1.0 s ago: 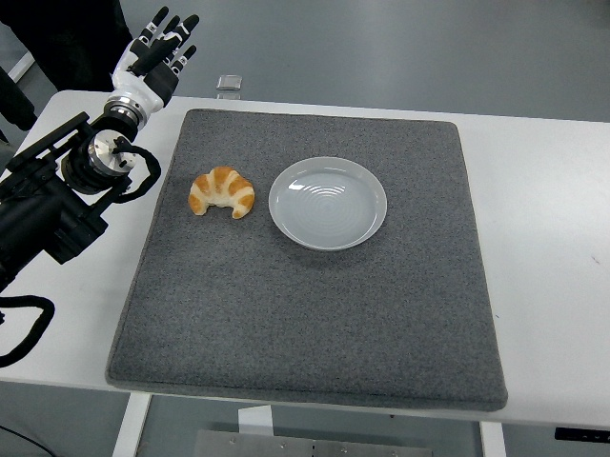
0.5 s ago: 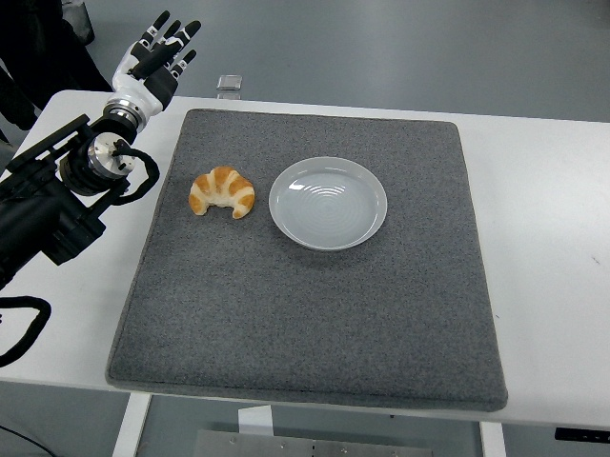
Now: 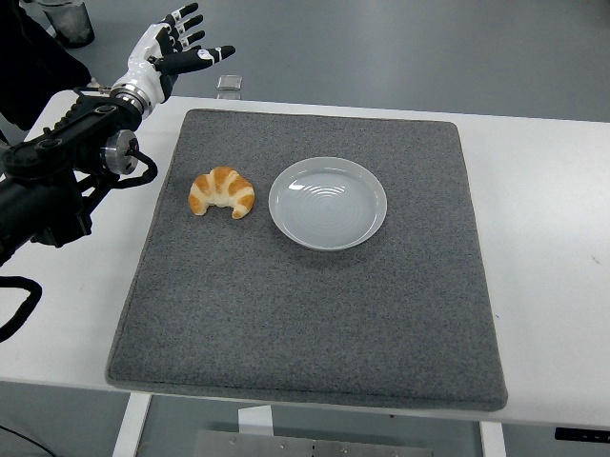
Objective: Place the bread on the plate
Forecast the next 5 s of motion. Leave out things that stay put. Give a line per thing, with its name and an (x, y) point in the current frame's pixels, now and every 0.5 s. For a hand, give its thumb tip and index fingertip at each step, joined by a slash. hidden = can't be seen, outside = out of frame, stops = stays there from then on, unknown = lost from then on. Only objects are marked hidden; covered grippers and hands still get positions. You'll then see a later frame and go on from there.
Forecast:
croissant: (222, 191) (222, 191) (222, 191) (222, 191) (222, 191) (222, 191) (222, 190) (223, 191) (225, 183) (232, 144) (244, 76)
black and white robot hand: (234, 49)/(196, 6) (242, 84)/(239, 12) (223, 150)/(251, 86) (211, 188)/(248, 130) (209, 204)/(245, 149) (225, 212)/(256, 165) (231, 208)/(253, 178) (233, 208)/(254, 183) (234, 200)/(255, 177) (240, 159)/(263, 135) (253, 94)/(278, 68)

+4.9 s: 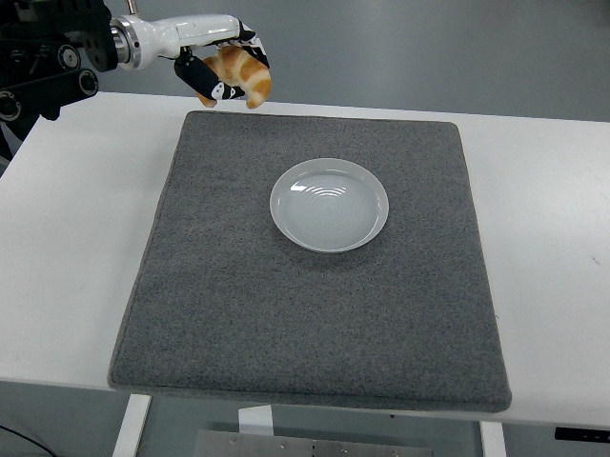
croissant: (234, 76) (307, 79) (354, 113) (352, 171) (336, 196) stops
black and white robot hand: (244, 93)/(269, 68) (315, 96)/(344, 71) (361, 128)/(391, 107) (357, 184)/(386, 166) (341, 208)/(369, 191) (335, 216)/(362, 198) (334, 220)/(370, 190) (344, 200)/(392, 143) (337, 111)/(348, 46) (263, 28)/(232, 2) (205, 9)/(169, 0)

